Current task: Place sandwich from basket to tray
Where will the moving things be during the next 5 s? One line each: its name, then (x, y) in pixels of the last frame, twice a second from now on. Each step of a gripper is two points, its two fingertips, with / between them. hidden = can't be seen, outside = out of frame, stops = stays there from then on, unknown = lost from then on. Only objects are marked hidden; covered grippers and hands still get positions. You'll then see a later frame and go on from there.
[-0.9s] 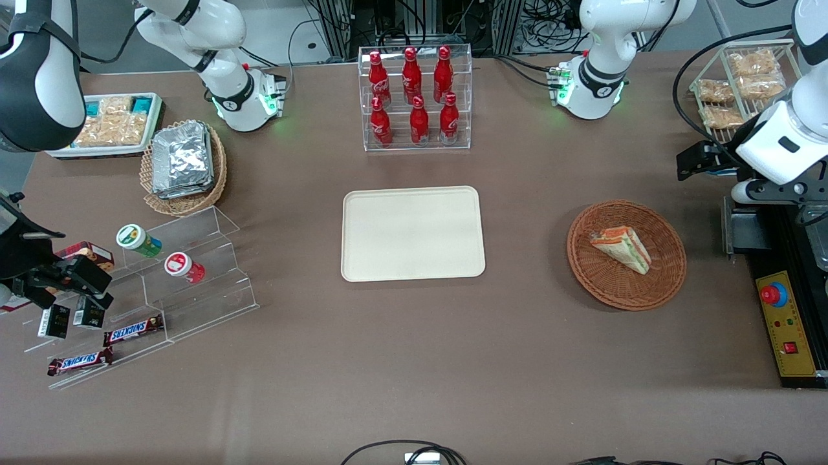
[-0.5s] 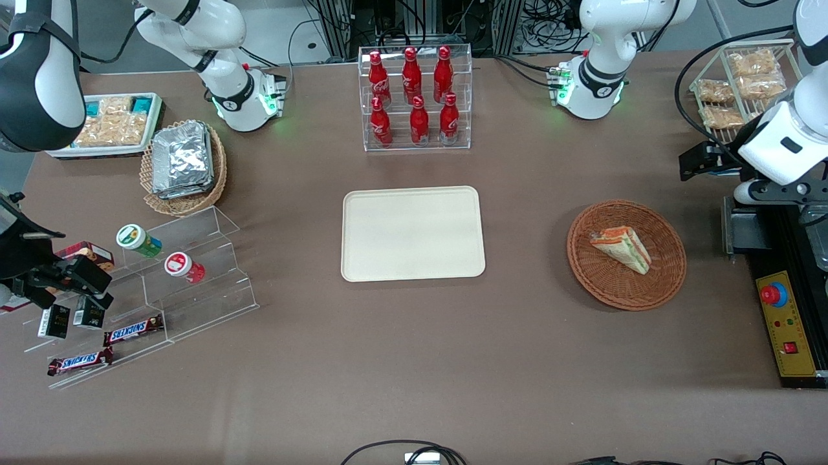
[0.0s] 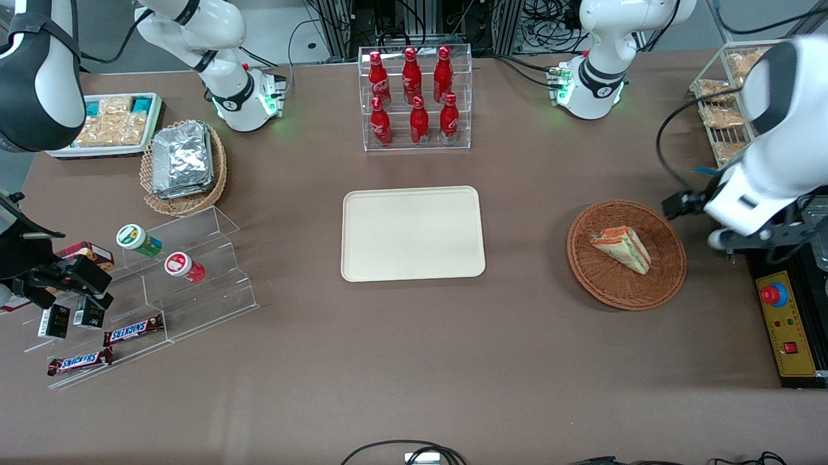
wrapped triangular sandwich: (622, 248) (622, 248) (622, 248) (622, 248) (622, 248) (624, 248) (631, 246) (609, 247) (554, 243) (496, 235) (461, 228)
gripper: (671, 216)/(721, 211) (636, 246)/(671, 228) (623, 253)/(647, 229) (617, 257)/(637, 231) (617, 260)/(633, 233) (615, 259)/(626, 240) (624, 251)/(631, 240) (613, 248)/(619, 243) (542, 231)/(549, 228) (481, 223)/(489, 222) (454, 216)/(462, 216)

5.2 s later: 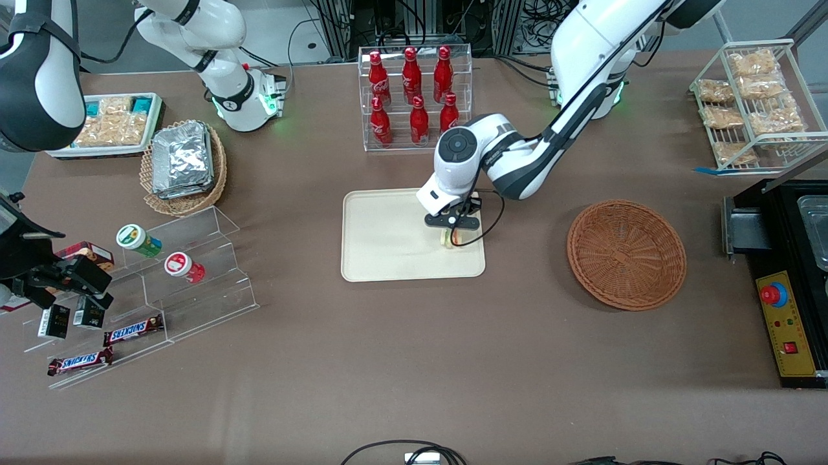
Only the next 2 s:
gripper: (449, 215)/(457, 216) (449, 215)/(456, 215) (433, 217)/(462, 216) (439, 241)/(475, 233) (505, 269)/(541, 249)

